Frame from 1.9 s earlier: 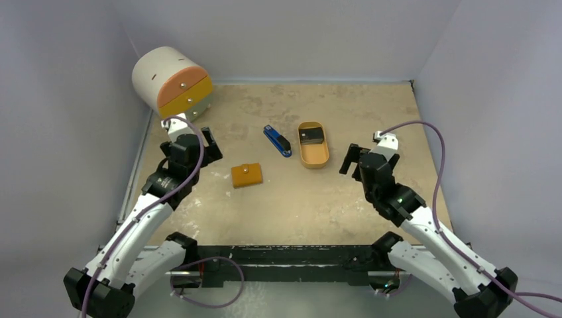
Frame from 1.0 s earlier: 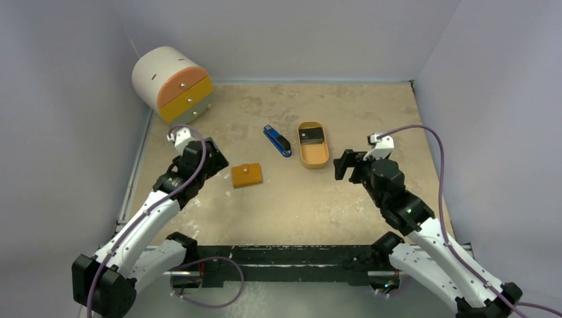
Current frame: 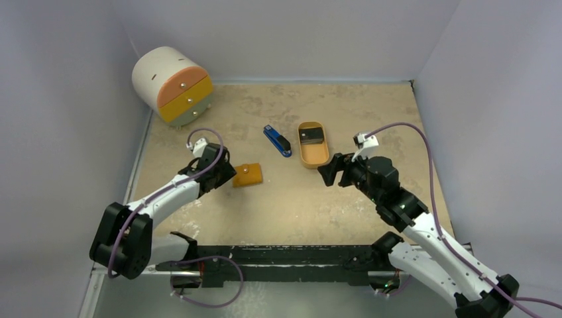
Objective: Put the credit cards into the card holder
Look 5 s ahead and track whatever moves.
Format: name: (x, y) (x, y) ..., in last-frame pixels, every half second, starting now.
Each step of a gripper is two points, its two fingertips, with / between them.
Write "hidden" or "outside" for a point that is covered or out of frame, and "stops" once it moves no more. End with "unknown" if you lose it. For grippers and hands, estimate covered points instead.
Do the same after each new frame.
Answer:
orange card holder: (247, 175) (247, 175) (247, 175) (257, 180) (262, 182) (263, 183) (263, 183) (263, 183) (263, 183) (263, 185) (260, 186)
robot's left gripper: (225, 178)/(233, 171) (228, 183)/(234, 179) (233, 181)/(235, 180) (241, 186)/(242, 186) (262, 201)/(262, 200) (250, 210)/(264, 207) (225, 201)/(239, 193) (221, 200)/(230, 194) (224, 199)/(229, 195) (232, 203)/(237, 199) (243, 207)/(249, 204)
robot's right gripper: (319, 167)/(338, 162) (320, 167)/(340, 162) (321, 168)/(340, 163) (322, 170)/(341, 165) (320, 177)/(338, 170) (301, 183)/(318, 175) (263, 156)/(281, 151) (250, 149)/(258, 148) (256, 156)/(256, 156) (267, 167)/(267, 167) (276, 184)/(276, 184)

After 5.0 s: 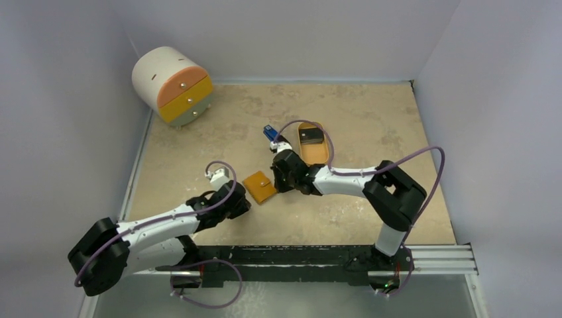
orange card holder: (260, 186) (259, 187) (259, 187) (259, 187) (259, 187) (260, 187) (259, 188) (259, 189) (272, 197) (278, 200) (279, 198)
robot's left gripper: (243, 207)/(249, 204) (240, 191)/(246, 187) (246, 179)/(248, 177) (247, 181)/(248, 180) (248, 181)/(248, 180) (247, 181)/(248, 181) (247, 181)/(248, 181) (248, 181)/(248, 181) (252, 188)/(253, 187) (255, 195)/(269, 188) (260, 196)/(274, 191)
robot's right gripper: (275, 185)/(275, 185) (272, 181)/(275, 180) (257, 179)/(264, 176) (259, 184)/(266, 181) (260, 184)/(268, 181) (261, 183)/(267, 180) (264, 181)/(264, 181) (269, 183)/(269, 183) (285, 191)/(285, 191) (290, 196)/(290, 196) (284, 189)/(284, 189)

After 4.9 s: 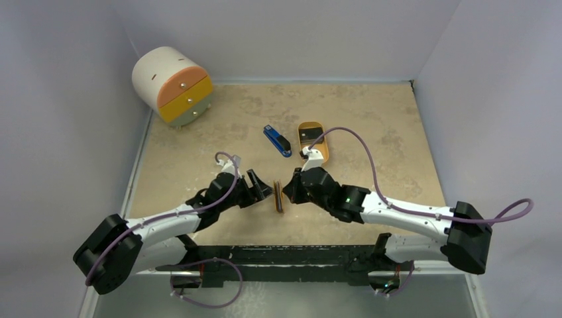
robot's left gripper: (260, 196)/(274, 191) (263, 196)/(272, 192) (266, 197)/(268, 196) (266, 195)/(267, 194) (264, 196)/(264, 195) (262, 193)/(262, 193) stops
robot's right gripper: (284, 189)/(284, 189) (284, 189)/(284, 189) (287, 192)/(287, 192) (300, 194)/(300, 194) (313, 209)/(318, 209) (287, 187)/(299, 185) (262, 190)/(270, 187) (264, 193)/(280, 190) (280, 200)/(284, 200) (290, 207)/(290, 207) (293, 210)/(293, 210)

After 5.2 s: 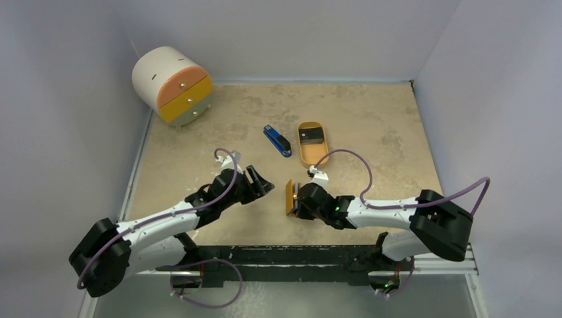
robot's left gripper: (261, 192)/(273, 186) (280, 185)/(295, 181) (283, 186)/(290, 184) (274, 192)/(275, 192) (273, 194)/(274, 194) (273, 191)/(274, 191) (276, 191)/(277, 191) (277, 191)/(278, 191) (275, 193)/(276, 192) stops
robot's right gripper: (294, 209)/(294, 209) (296, 207)/(296, 207) (296, 207)/(296, 207) (302, 210)/(302, 210) (303, 213)/(313, 215) (303, 204)/(316, 205) (286, 193)/(290, 193) (281, 200)/(291, 200) (292, 204)/(300, 205) (297, 207)/(307, 209) (301, 210)/(309, 211)

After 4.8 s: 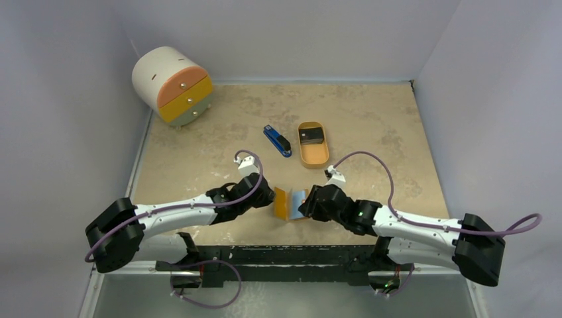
robot's left gripper: (274, 194)/(275, 194) (271, 197)/(272, 197) (272, 198)/(273, 198) (260, 192)/(270, 189) (281, 191)/(286, 190) (285, 200)/(286, 200) stops

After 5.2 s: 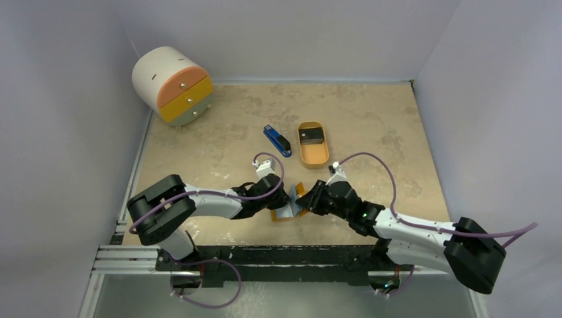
robot's left gripper: (288, 199)/(289, 198) (288, 199)/(289, 198) (288, 199)/(290, 199) (281, 198)/(291, 195) (291, 202)/(303, 200) (294, 201)/(306, 199) (294, 201)/(302, 199) (294, 200)/(302, 199) (294, 200)/(304, 199) (290, 201)/(305, 199) (292, 204)/(307, 202)
robot's right gripper: (297, 201)/(300, 202) (298, 203)/(301, 204) (304, 207)/(304, 207) (306, 208)/(306, 208) (306, 208)/(306, 208) (306, 208)/(307, 208) (305, 207)/(310, 209) (310, 206)/(311, 207) stops

